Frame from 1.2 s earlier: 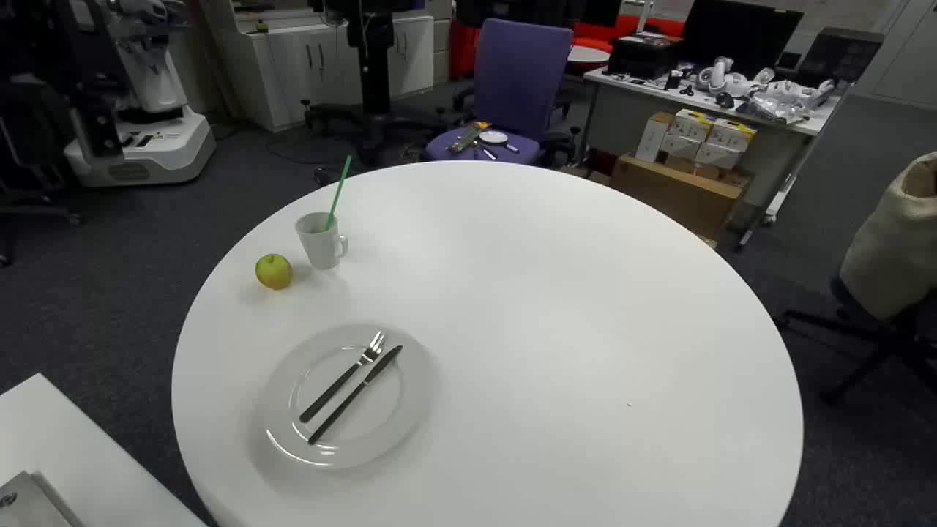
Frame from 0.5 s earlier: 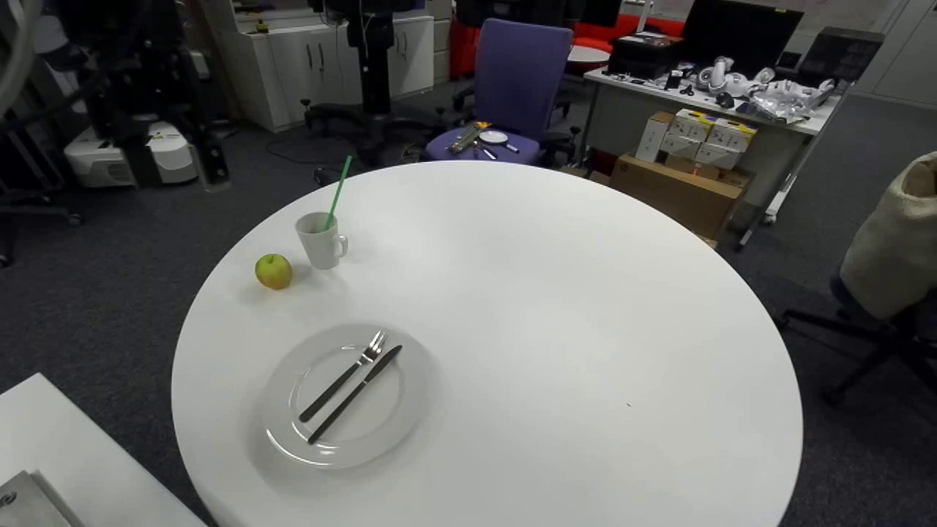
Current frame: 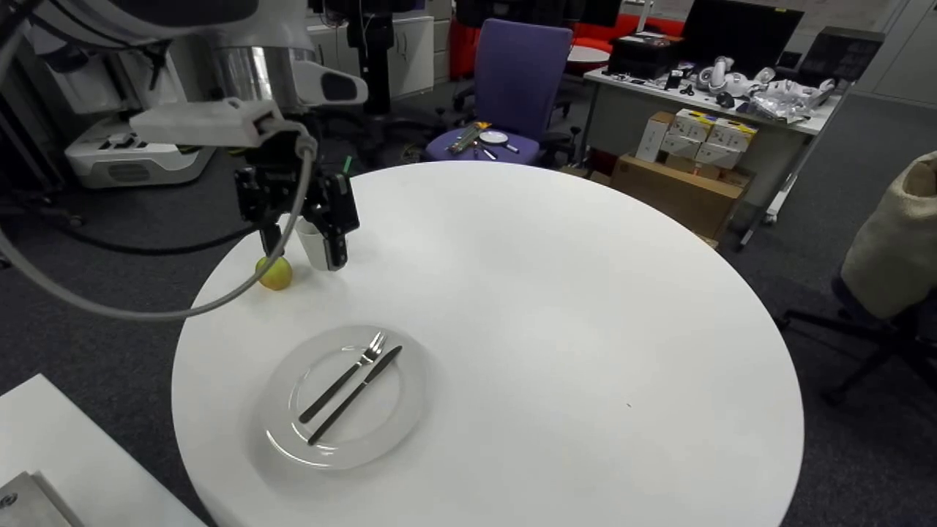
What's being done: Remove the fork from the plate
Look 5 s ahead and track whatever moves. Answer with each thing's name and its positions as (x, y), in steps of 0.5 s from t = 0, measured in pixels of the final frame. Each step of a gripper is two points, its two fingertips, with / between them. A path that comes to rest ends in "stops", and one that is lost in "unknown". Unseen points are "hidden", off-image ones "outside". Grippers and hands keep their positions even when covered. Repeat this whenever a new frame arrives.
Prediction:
robot gripper: (337, 268)/(275, 262) (338, 276)/(276, 260) (328, 307)/(268, 288) (330, 359)/(284, 334) (340, 360)/(302, 332) (349, 362)/(311, 336) (359, 364)/(321, 340) (367, 366)/(329, 344) (363, 372)/(325, 348) (356, 370)/(347, 365) (359, 365)/(351, 361)

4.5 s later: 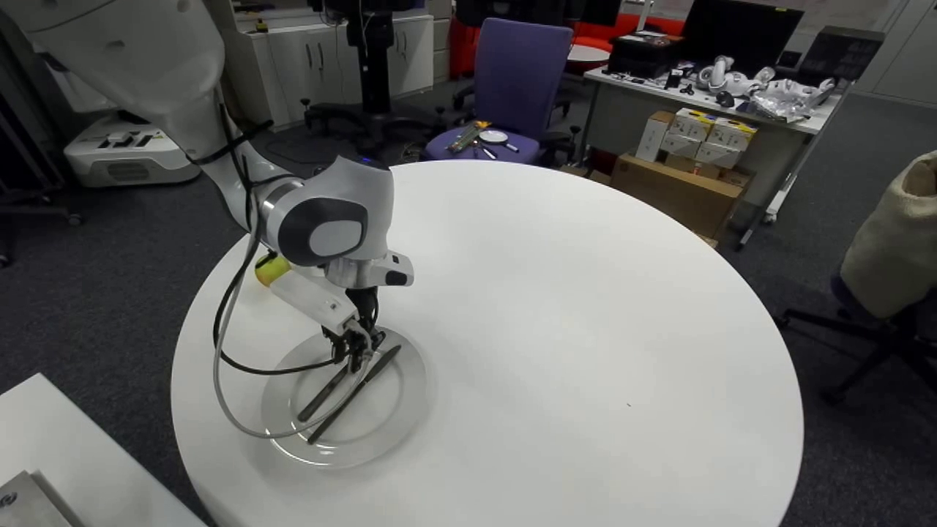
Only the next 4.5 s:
silver fork: (344, 375) (347, 370) (350, 365) (384, 371) (439, 385) (489, 396) (511, 397) stops
robot gripper: (356, 370)/(348, 366) (359, 365)/(352, 361) (362, 359)/(355, 356) (397, 365)/(389, 362) (454, 379)/(446, 376) (504, 389)/(495, 387) (524, 389)/(515, 387) (527, 386)/(518, 385) (527, 385)/(518, 384) (539, 384)/(499, 375)

